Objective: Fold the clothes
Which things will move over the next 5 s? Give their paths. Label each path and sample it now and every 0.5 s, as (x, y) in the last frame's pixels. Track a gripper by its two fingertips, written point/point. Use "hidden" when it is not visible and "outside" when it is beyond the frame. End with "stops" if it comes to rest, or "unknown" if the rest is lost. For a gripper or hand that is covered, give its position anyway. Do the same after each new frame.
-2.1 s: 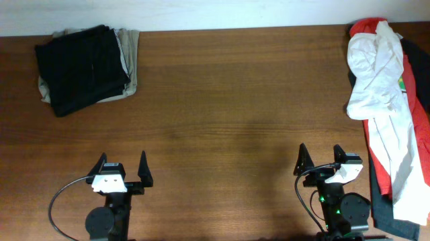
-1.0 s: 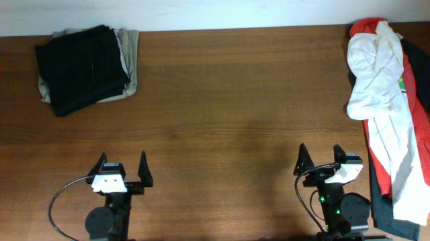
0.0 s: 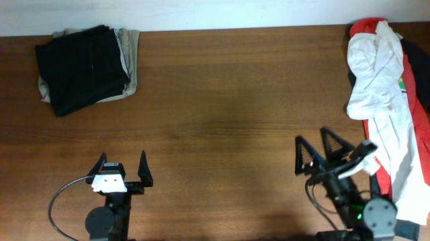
robot's right gripper: (300, 134)/(323, 126) (326, 59)/(363, 69) (382, 76)/(412, 89) (377, 86)/(390, 94) (382, 88)/(388, 92) (382, 89)/(391, 94) (380, 89)/(389, 93) (377, 87)/(386, 90) (377, 87)/(384, 89) (379, 90)/(383, 92) (390, 76)/(390, 76)

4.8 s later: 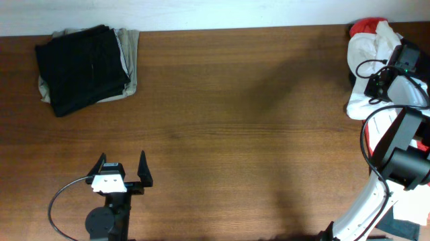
white T-shirt with robot print: (391, 117) (383, 110) (273, 144) (251, 151) (251, 151) (251, 151) (251, 151) (251, 151) (238, 151) (214, 152) (209, 152)
robot's left gripper: (104, 156)/(140, 153) (104, 156)/(140, 153) (104, 156)/(140, 153) (104, 156)/(140, 153) (104, 155)/(140, 152) (122, 134)/(156, 140) (123, 152)/(152, 142) (138, 162)/(155, 156) (142, 155)/(142, 155) (100, 163)/(100, 163) (99, 162)/(99, 162)
robot's right gripper: (380, 92)/(381, 92) (306, 46)/(306, 46) (142, 114)/(158, 102) (257, 75)/(286, 81) (282, 79)/(311, 89) (282, 79)/(311, 89) (282, 79)/(311, 89) (282, 79)/(311, 89) (282, 79)/(311, 89) (278, 88)/(306, 97) (276, 150)/(300, 153)

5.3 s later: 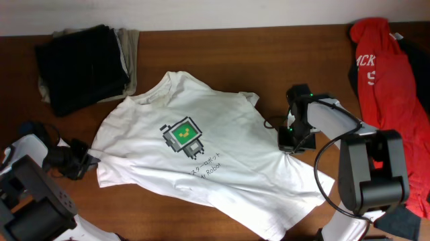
white T-shirt with robot print: (210, 152) (215, 120) (214, 120) (214, 120) (215, 117) (215, 114) (212, 118) (208, 121) (224, 126) (226, 125) (229, 126)
robot's left gripper: (99, 162)/(99, 162) (115, 154)/(115, 154) (137, 145)/(137, 145) (135, 147)/(137, 145) (137, 148)/(137, 148) (98, 126)/(98, 126) (15, 115)/(15, 115) (137, 46)/(137, 46) (156, 77)/(156, 77) (158, 69)/(158, 69) (167, 70)/(167, 70)
robot's right gripper: (287, 153)/(288, 153) (299, 35)/(311, 38) (291, 94)/(323, 104) (272, 158)/(298, 165) (278, 160)/(279, 160) (319, 129)/(320, 129) (359, 97)/(360, 97) (288, 64)/(289, 64) (321, 70)/(321, 71) (328, 75)/(328, 75) (328, 78)/(328, 78)

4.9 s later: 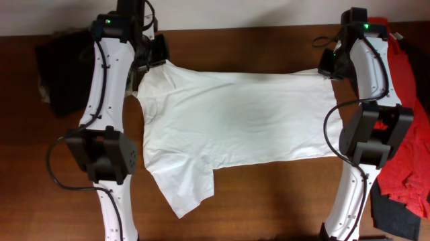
white T-shirt with robot print: (228, 125) (232, 130) (239, 132) (242, 133) (241, 132) (241, 132) (241, 132) (237, 131) (216, 124) stops
robot's left gripper: (164, 62)/(164, 62) (156, 87)/(156, 87) (166, 118)/(166, 118) (161, 119)/(183, 115) (137, 99)/(157, 90) (150, 98)/(166, 89) (153, 96)/(163, 91) (157, 94)/(157, 94) (128, 77)/(132, 76) (111, 69)/(139, 60) (112, 74)/(140, 65)
robot's right gripper: (328, 77)/(328, 77) (330, 78)/(331, 78) (334, 81)/(335, 81) (338, 81)/(347, 84) (331, 78)/(358, 89) (331, 78)/(357, 89) (330, 79)/(356, 90) (334, 81)/(351, 88) (331, 82)/(341, 86) (308, 84)/(321, 88) (309, 89)/(316, 91)

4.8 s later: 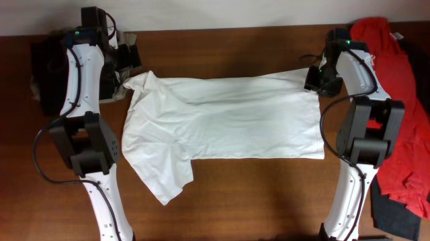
white T-shirt with robot print: (215, 124) (215, 124) (221, 125) (226, 126) (228, 127) (228, 127) (228, 127) (234, 130) stops
robot's left gripper: (112, 73)/(139, 64) (112, 74)/(140, 65) (112, 75)/(140, 66) (112, 75)/(140, 66) (112, 75)/(140, 66) (112, 75)/(140, 66) (112, 75)/(140, 66) (117, 83)/(143, 74) (113, 83)/(141, 74) (95, 86)/(129, 74) (88, 120)/(124, 104)
robot's right gripper: (307, 89)/(319, 94) (312, 89)/(312, 89) (325, 83)/(325, 83) (334, 94)/(335, 94) (325, 104)/(353, 110) (317, 107)/(343, 114) (327, 109)/(330, 110) (341, 113)/(345, 114) (335, 109)/(366, 119) (360, 92)/(397, 112) (341, 122)/(375, 144)

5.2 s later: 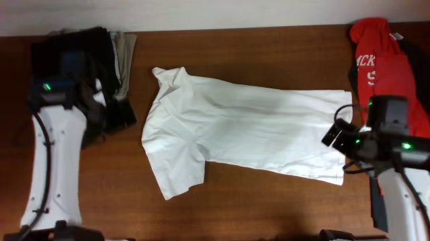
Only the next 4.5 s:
white T-shirt with robot print: (237, 131) (237, 131) (237, 131) (237, 131) (237, 131) (238, 131) (241, 132) (247, 131) (254, 113) (252, 111)
robot's left gripper: (99, 140)/(133, 124) (135, 180)/(161, 165) (147, 184)/(175, 173) (152, 184)/(168, 177) (163, 179)/(163, 179) (163, 178)/(163, 178) (163, 179)/(163, 179) (165, 151)/(165, 151) (167, 94)/(167, 94) (173, 91)/(173, 91)
robot's right gripper: (328, 136)/(359, 158) (314, 142)/(342, 162) (312, 143)/(340, 163) (313, 142)/(340, 162) (325, 147)/(350, 172) (319, 168)/(341, 193) (328, 175)/(330, 177) (335, 163)/(335, 163) (335, 132)/(335, 132) (341, 108)/(341, 108)

